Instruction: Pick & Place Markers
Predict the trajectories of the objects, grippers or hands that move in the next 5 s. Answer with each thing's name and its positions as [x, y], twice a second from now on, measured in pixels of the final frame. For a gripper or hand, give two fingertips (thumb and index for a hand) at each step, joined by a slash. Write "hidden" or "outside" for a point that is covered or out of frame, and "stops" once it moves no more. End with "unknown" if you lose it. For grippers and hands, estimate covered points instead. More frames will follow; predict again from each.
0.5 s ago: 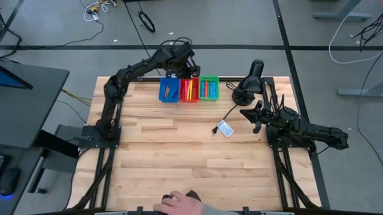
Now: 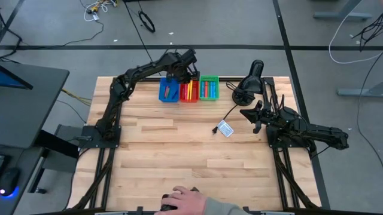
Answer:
human hand: [155, 213]/[162, 202] [157, 213]/[163, 201] [159, 212]/[165, 201] [160, 212]/[166, 200] [163, 214]/[157, 212] outside outside outside outside outside outside
robot's left gripper: [186, 83]/[187, 83] [186, 85]/[187, 85] [187, 88]/[189, 88] [185, 86]/[193, 86] [187, 89]/[195, 92] [170, 88]/[175, 97] [155, 103]/[159, 112] [151, 113]/[156, 122] [153, 112]/[157, 120] [151, 113]/[154, 121] [148, 106]/[152, 115]

